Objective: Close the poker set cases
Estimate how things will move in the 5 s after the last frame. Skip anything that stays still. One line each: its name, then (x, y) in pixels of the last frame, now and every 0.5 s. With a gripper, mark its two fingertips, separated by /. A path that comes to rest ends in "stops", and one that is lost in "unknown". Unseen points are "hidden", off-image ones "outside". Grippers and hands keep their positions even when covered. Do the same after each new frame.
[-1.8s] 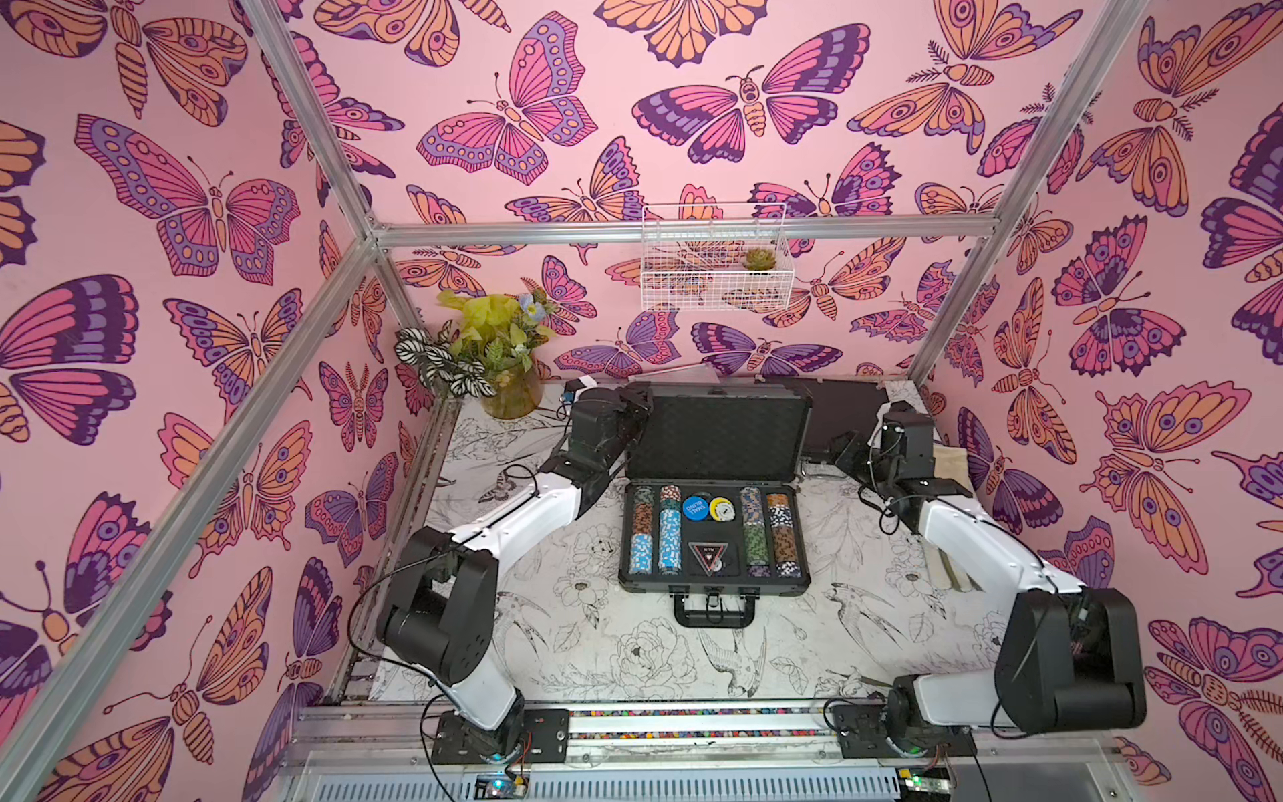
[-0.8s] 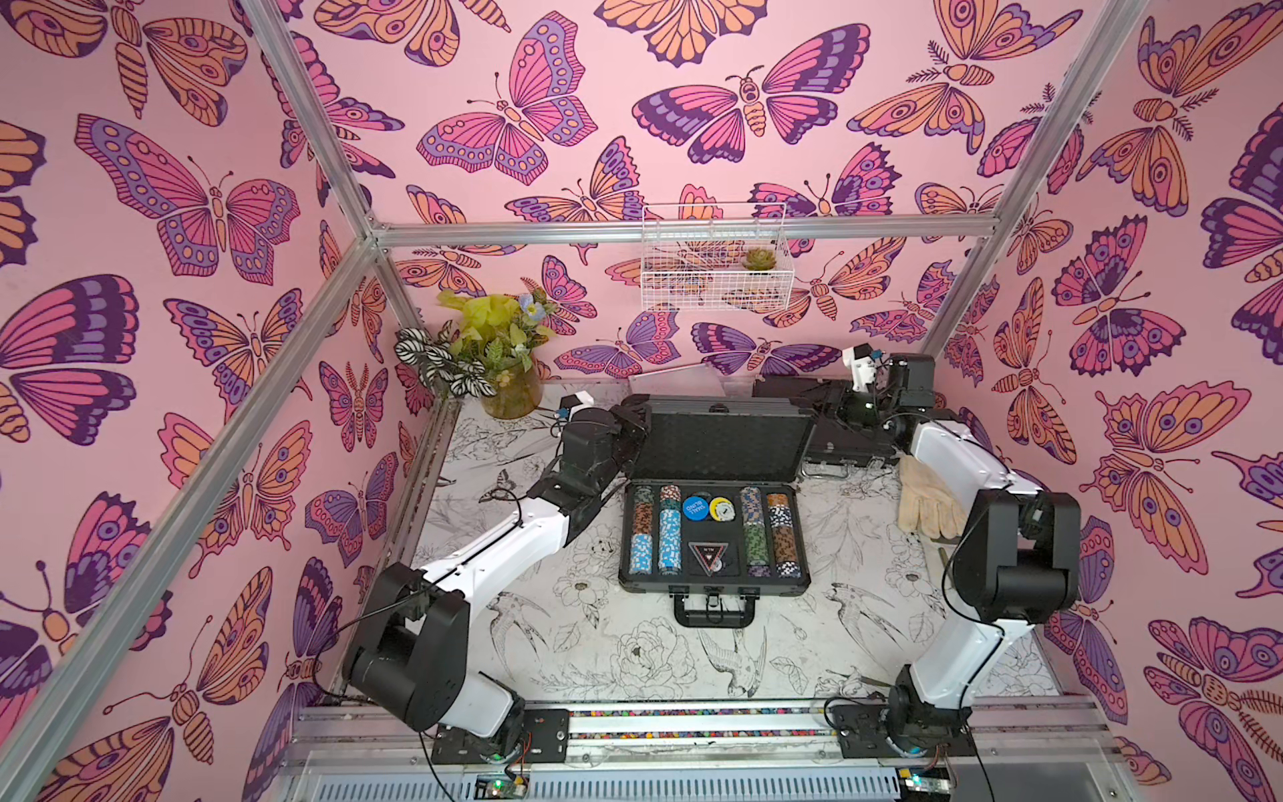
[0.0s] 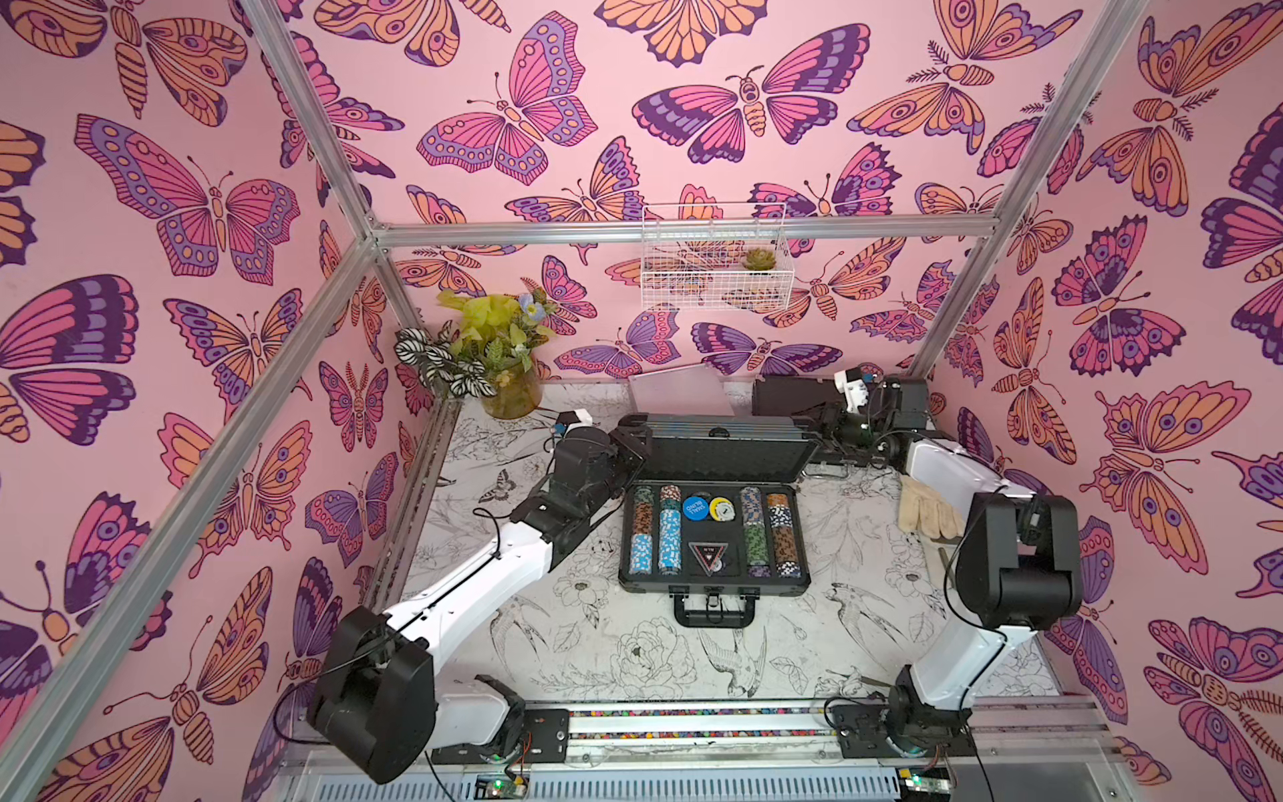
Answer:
large dark gray poker case: (716, 507) (716, 521) (716, 528) stops
robot's left gripper: (639, 445)/(648, 430) (625, 478)/(637, 461) (623, 498)/(638, 478) (613, 528)/(633, 509) (580, 544)/(603, 524) (609, 520)/(627, 512) (618, 531)/(636, 526) (619, 531)/(638, 526) (669, 539)/(698, 541) (690, 588)/(721, 593) (697, 608)/(731, 609)
robot's right gripper: (790, 416)/(796, 423) (779, 431)/(787, 439) (784, 438)/(792, 446) (786, 440)/(795, 448) (784, 443)/(793, 450) (751, 458)/(761, 463) (698, 493)/(708, 495) (684, 517)/(694, 520) (690, 513)/(699, 516) stops

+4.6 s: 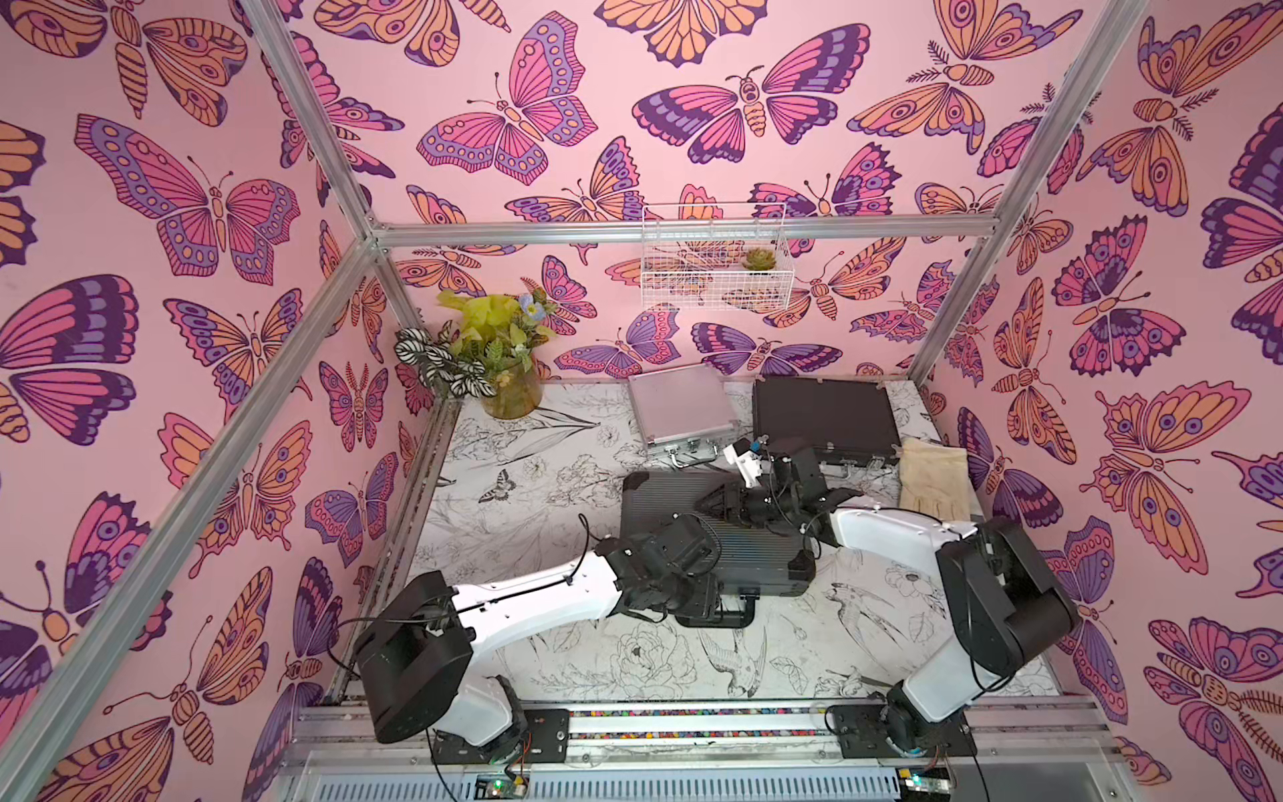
robot's left gripper: (687, 597)/(718, 601) (698, 612)/(731, 612) (706, 612)/(739, 608) (697, 621)/(733, 614) (703, 623)/(738, 614) (706, 623)/(748, 614) (707, 623)/(752, 612) (717, 620)/(759, 606) (718, 612)/(755, 596) (715, 606)/(749, 589) (721, 596)/(753, 577)

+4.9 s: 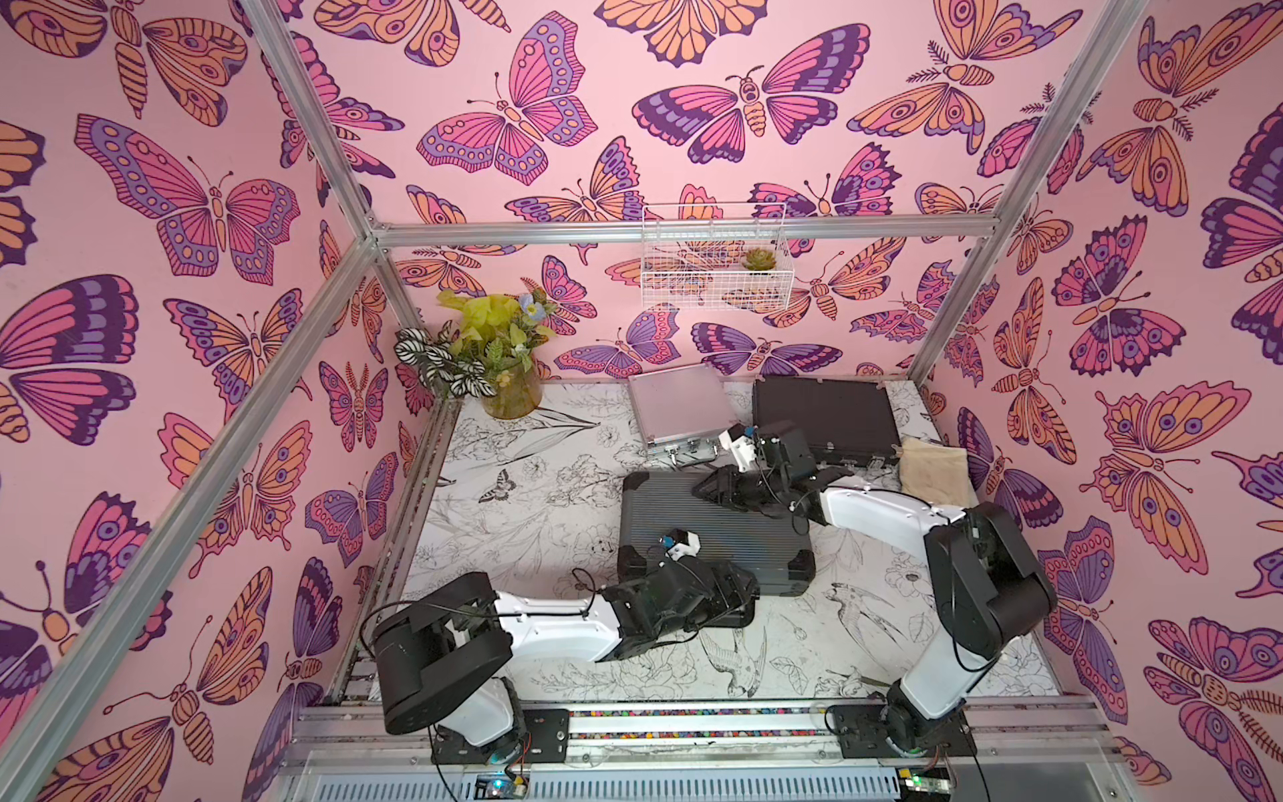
robot's left gripper: (723, 596)/(754, 578) (720, 591)/(752, 574) (717, 583)/(748, 567) (712, 590)/(745, 576) (705, 590)/(738, 577) (701, 600)/(736, 588) (698, 610)/(714, 605) (720, 601)/(720, 600) (715, 605)/(715, 605) (735, 621)/(735, 621) (707, 619)/(707, 620)

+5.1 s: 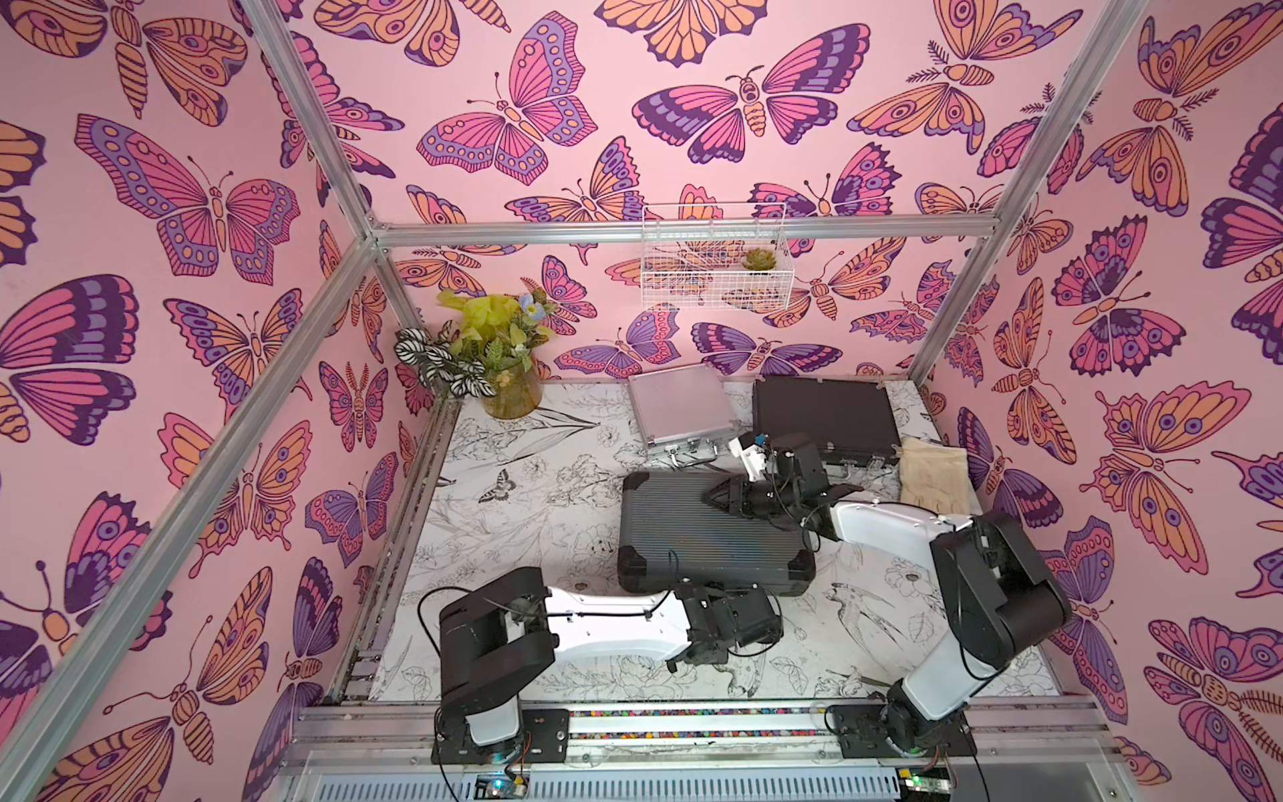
robot's left gripper: (706, 618)/(706, 618) (717, 606)/(717, 607) (714, 605)/(714, 606) (711, 603)/(711, 604) (721, 581)/(726, 600) (699, 581)/(707, 594) (662, 543)/(685, 560) (584, 522)/(617, 521) (591, 526)/(623, 523) (602, 528)/(633, 525) (606, 526)/(637, 523)
robot's right gripper: (703, 499)/(708, 501) (702, 497)/(707, 499) (703, 497)/(707, 498) (703, 497)/(708, 499) (703, 497)/(708, 498) (705, 497)/(709, 498) (715, 498)/(724, 501) (772, 493)/(792, 503) (768, 492)/(788, 499) (784, 521)/(816, 533) (769, 516)/(796, 526)

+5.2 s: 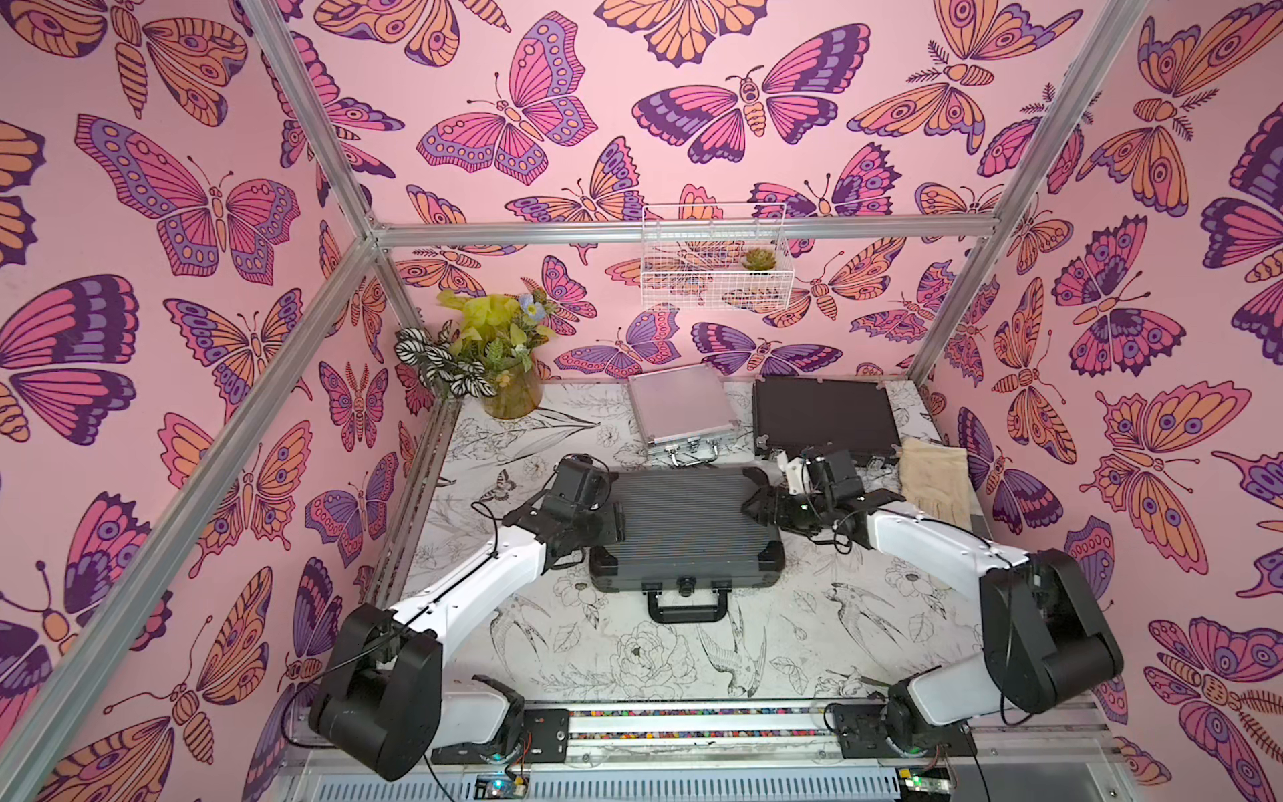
large dark gray poker case: (686, 533) (621, 527) (557, 537) (557, 537) (557, 537) (543, 531) (538, 512) (540, 485) (544, 468) stops
robot's left gripper: (594, 525)/(625, 521) (561, 513)/(595, 509) (567, 542)/(620, 537) (537, 590)/(585, 558) (523, 606)/(558, 560) (524, 584)/(546, 535) (520, 561)/(538, 515) (526, 530)/(543, 488) (524, 506)/(543, 467) (530, 495)/(545, 458) (536, 528)/(553, 487)
robot's right gripper: (742, 512)/(768, 520) (675, 498)/(701, 504) (621, 514)/(645, 520) (623, 516)/(646, 521) (622, 517)/(645, 522) (610, 509)/(632, 515) (612, 501)/(634, 507) (647, 489)/(671, 496) (680, 478)/(695, 480) (677, 465)/(691, 465) (671, 456)/(686, 456)

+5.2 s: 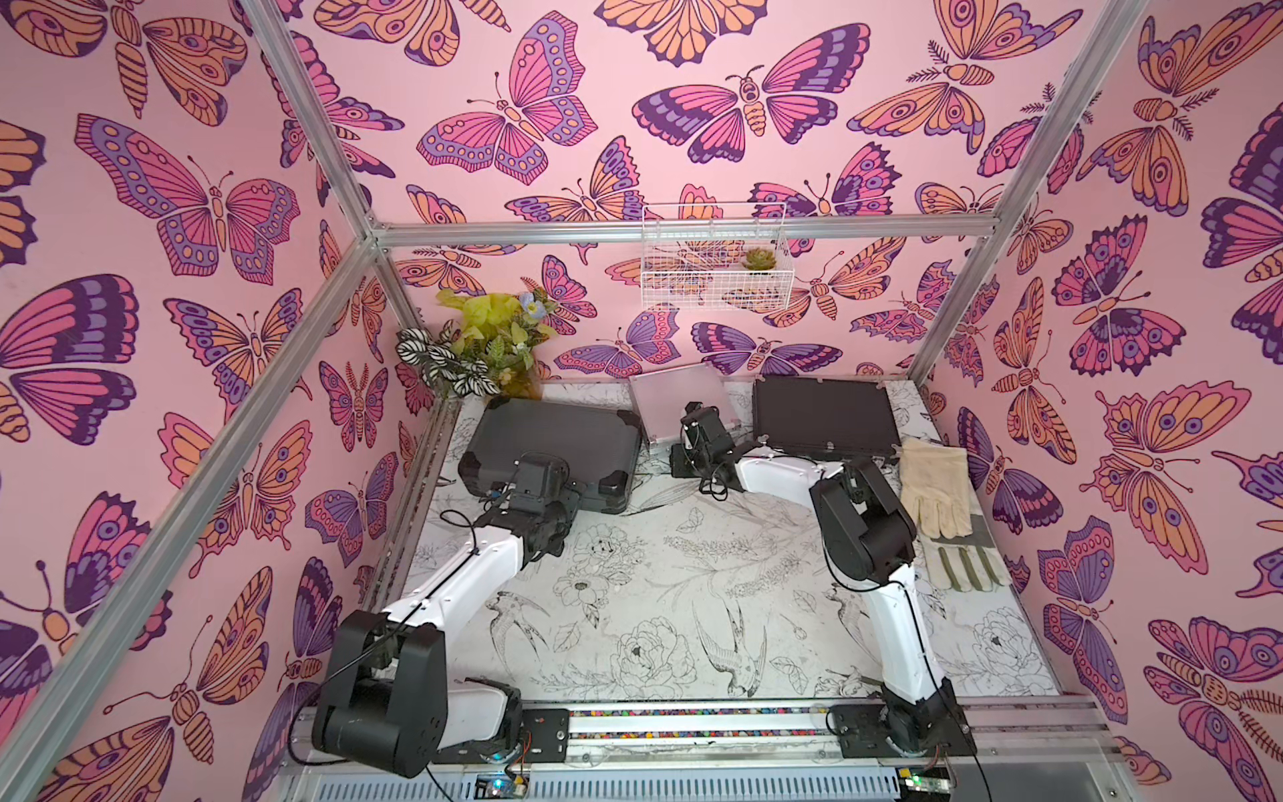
robot's left gripper: (559, 530)/(576, 487) (591, 510)/(603, 468) (602, 497)/(606, 457) (606, 495)/(609, 455) (596, 508)/(605, 466) (584, 512)/(597, 469) stops
robot's right gripper: (669, 458)/(684, 458) (667, 455)/(681, 455) (666, 456)/(681, 455) (665, 458)/(680, 459) (668, 457)/(675, 458) (670, 461)/(676, 462) (672, 478)/(677, 479) (688, 486)/(699, 490) (705, 468)/(718, 470) stops

